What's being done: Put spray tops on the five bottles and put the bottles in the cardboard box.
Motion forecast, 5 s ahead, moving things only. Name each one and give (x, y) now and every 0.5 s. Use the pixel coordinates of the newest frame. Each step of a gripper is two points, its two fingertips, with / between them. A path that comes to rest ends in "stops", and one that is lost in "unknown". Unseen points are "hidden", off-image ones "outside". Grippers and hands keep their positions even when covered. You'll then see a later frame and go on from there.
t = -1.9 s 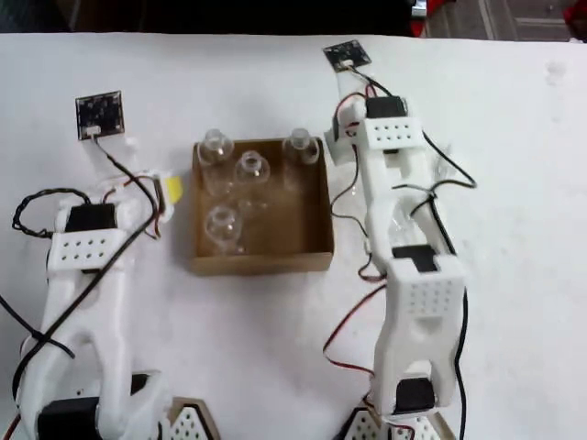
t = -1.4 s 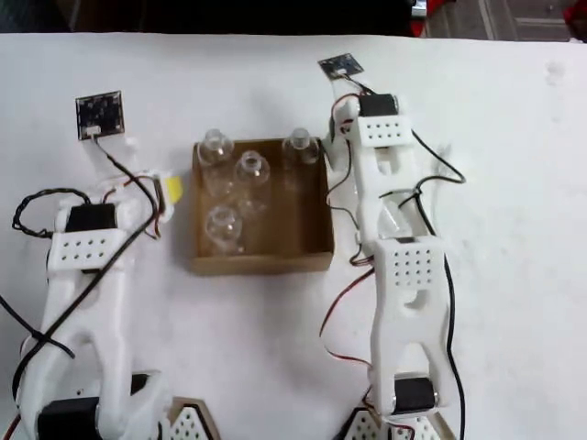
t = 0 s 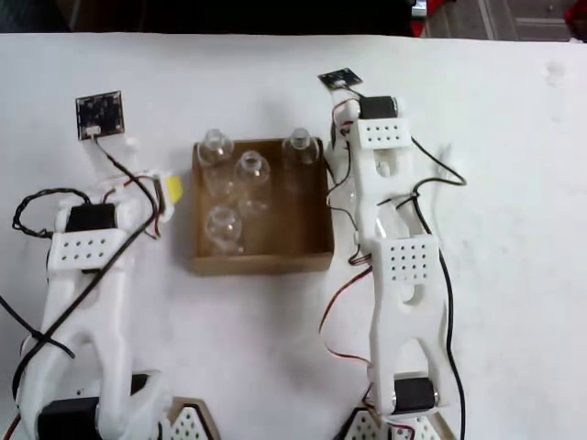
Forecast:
clear plastic bottle: (380, 207) (391, 207) (390, 207) (391, 205) (395, 193) (397, 170) (396, 190) (374, 205) (341, 196) (316, 197) (308, 208)
right gripper: (341, 185)/(368, 174) (360, 180)/(380, 172) (359, 180)/(375, 172) (361, 177)/(377, 170) (369, 162)/(385, 156) (382, 133)/(400, 129) (390, 139)/(410, 138) (366, 147)/(388, 145) (331, 144)/(352, 139) (309, 158)/(331, 151) (300, 175)/(323, 169)

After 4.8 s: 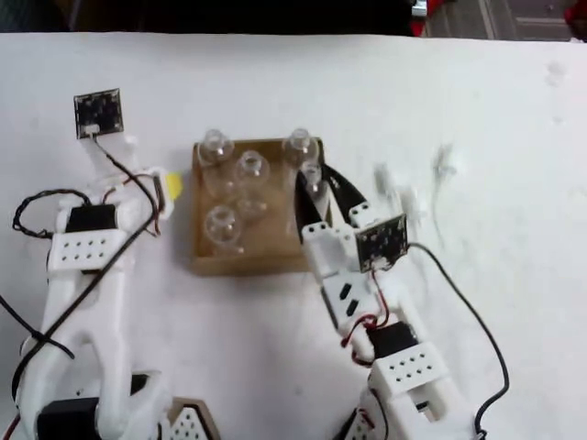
clear plastic bottle: (308, 205) (308, 213) (296, 222) (300, 221) (304, 220) (305, 224) stops
right gripper: (300, 170)/(323, 164) (301, 181)/(323, 176) (287, 195)/(309, 189) (292, 194)/(314, 187) (296, 192)/(319, 186) (301, 193)/(332, 183) (302, 194)/(337, 181) (303, 190)/(338, 176) (352, 182)/(386, 177) (413, 173)/(445, 179) (423, 176)/(454, 184)

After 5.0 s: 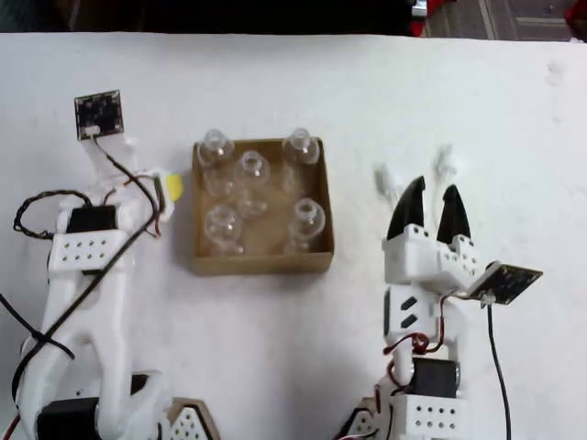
left gripper: (150, 192)/(175, 192) (150, 192)/(176, 192) (151, 192)/(176, 192) (151, 192)/(176, 192) (148, 191)/(173, 190) (124, 181)/(150, 177) (91, 175)/(119, 172) (103, 179)/(131, 181) (128, 178)/(156, 180) (143, 181)/(170, 187) (146, 187)/(170, 197)

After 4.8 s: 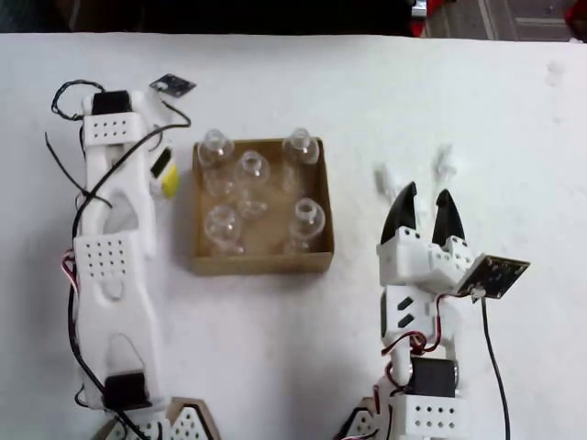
white spray top: (154, 190) (154, 190) (153, 190) hidden hidden (160, 112) (154, 86) (177, 72) (199, 59) (210, 61) (212, 82)
left gripper: (145, 187)/(169, 197) (150, 186)/(173, 197) (150, 186)/(163, 197) (147, 151)/(160, 156) (150, 131)/(166, 133) (157, 121)/(181, 122) (142, 74)/(174, 75) (166, 60)/(197, 63) (189, 45)/(219, 50) (200, 47)/(229, 52) (203, 68)/(229, 73)

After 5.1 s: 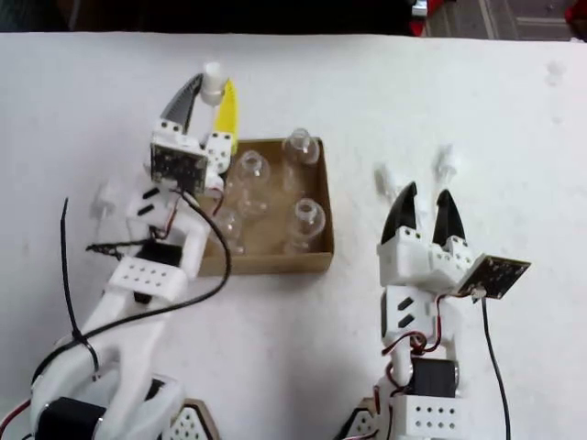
white spray top: (212, 87) hidden hidden hidden hidden hidden hidden hidden hidden (216, 129) (214, 127)
left gripper: (203, 72)/(229, 78) (198, 80)/(226, 82) (196, 88)/(224, 89) (197, 94)/(223, 94) (199, 99)/(223, 99) (201, 103)/(222, 104) (201, 100)/(221, 100) (198, 90)/(220, 91) (199, 96)/(231, 98) (201, 115)/(241, 117) (203, 115)/(225, 115)

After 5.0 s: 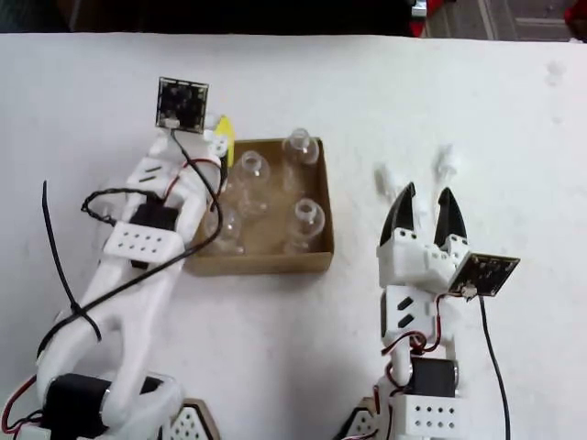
left gripper: (203, 115)/(225, 115) (203, 112)/(225, 111) (205, 107)/(225, 106) (205, 105)/(226, 104) (204, 108)/(232, 109) (202, 113)/(244, 116) (200, 118)/(255, 123) (83, 109)/(145, 100) (87, 135)/(141, 128) (90, 162)/(136, 156) (94, 188)/(132, 184)

